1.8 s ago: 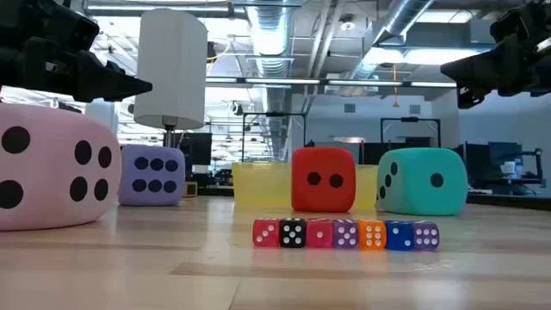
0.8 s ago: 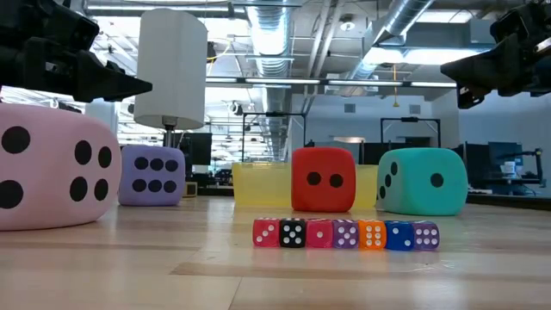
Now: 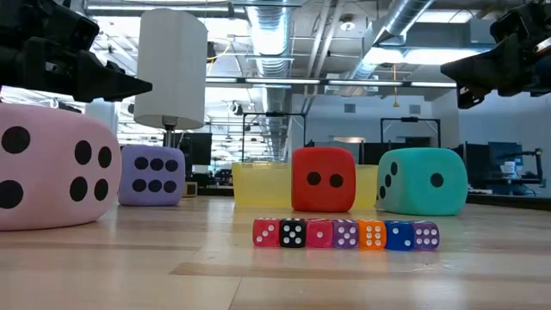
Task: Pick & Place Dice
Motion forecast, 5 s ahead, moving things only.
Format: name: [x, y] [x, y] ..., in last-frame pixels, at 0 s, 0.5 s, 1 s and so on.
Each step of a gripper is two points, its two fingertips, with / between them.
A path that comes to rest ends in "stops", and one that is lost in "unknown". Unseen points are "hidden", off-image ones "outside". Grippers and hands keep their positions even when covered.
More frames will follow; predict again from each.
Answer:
robot's left gripper: [152, 89]/[146, 88] [152, 89]/[146, 88] [152, 89]/[146, 88] [152, 90]/[146, 88] [152, 89]/[146, 88] [151, 91]/[147, 86] [153, 82]/[149, 76] [154, 73]/[150, 67] stops
robot's right gripper: [443, 70]/[443, 70] [443, 70]/[443, 70] [443, 70]/[443, 70] [443, 70]/[443, 70] [443, 69]/[442, 69] [442, 69]/[442, 69] [442, 69]/[442, 69] [442, 69]/[442, 69] [442, 57]/[441, 57] [431, 68]/[431, 68] [427, 70]/[427, 70]

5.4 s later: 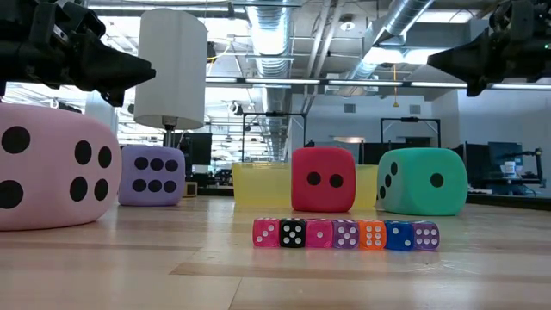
robot's left gripper: [156, 75]/[151, 69] [156, 75]/[151, 69] [156, 33]/[152, 25] [196, 64]/[196, 63] [205, 80]/[205, 80] [186, 91]/[186, 91] [156, 116]/[156, 116] [155, 111]/[155, 111] [152, 114]/[159, 108] [148, 117]/[160, 105] [148, 117]/[160, 104]

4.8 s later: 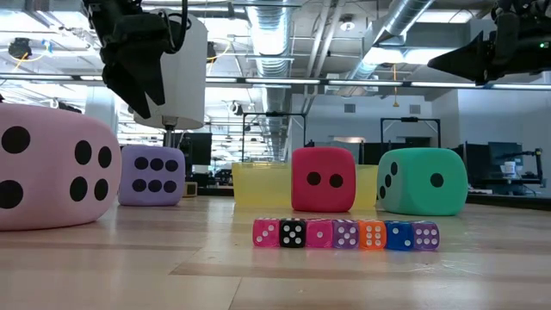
large lavender foam die: [152, 176] [152, 176] [152, 176] [153, 174] [153, 172] [158, 169] [173, 167] [176, 169] [176, 168] [176, 170] [167, 175]
robot's left gripper: [148, 117]/[160, 104] [148, 117]/[160, 104] [141, 144]/[153, 141] [143, 159]/[152, 164] [143, 160]/[152, 165] [148, 161]/[159, 167] [172, 147]/[182, 142] [185, 143]/[191, 137] [185, 144]/[194, 135] [181, 150]/[181, 144] [196, 127]/[191, 121]

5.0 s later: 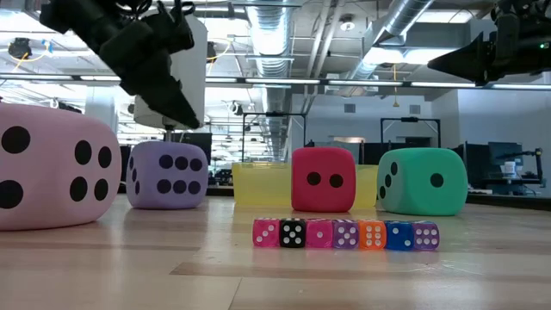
robot's left gripper: [196, 127]/[191, 121] [208, 124]/[198, 121] [208, 144]/[193, 148] [198, 157]/[184, 159] [194, 167]/[183, 170] [202, 148]/[193, 149] [206, 111]/[205, 102] [166, 139]/[173, 127] [156, 148]/[171, 126] [164, 143]/[184, 115] [167, 142]/[181, 116]

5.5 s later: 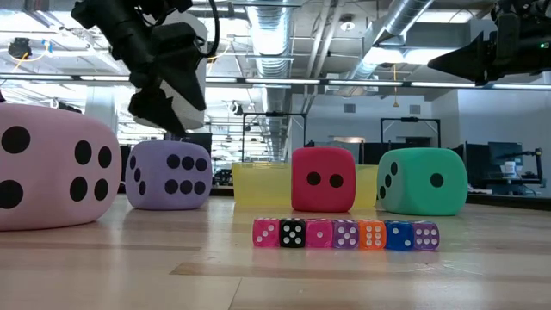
robot's left gripper: [185, 134]/[202, 110] [188, 132]/[210, 111] [198, 113]/[219, 90] [191, 113]/[215, 87] [203, 115]/[228, 85] [225, 86]/[251, 48] [175, 124]/[203, 108] [170, 125]/[198, 112] [202, 111]/[234, 84] [202, 112]/[235, 84] [186, 121]/[216, 102]

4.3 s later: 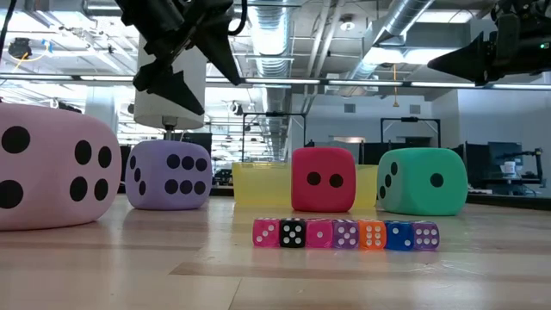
large lavender foam die: [169, 175] [169, 175] [169, 175] [169, 175] [170, 174] [168, 174] [162, 175] [164, 174] [168, 171] [180, 162] [204, 131]
robot's left gripper: [202, 112]/[235, 84] [195, 116]/[226, 92] [170, 140]/[198, 127] [169, 140]/[198, 128] [171, 143]/[196, 130] [170, 160]/[192, 146] [165, 162]/[185, 152] [160, 168]/[171, 165] [171, 164]/[184, 157] [183, 158]/[199, 147] [203, 122]/[223, 96]

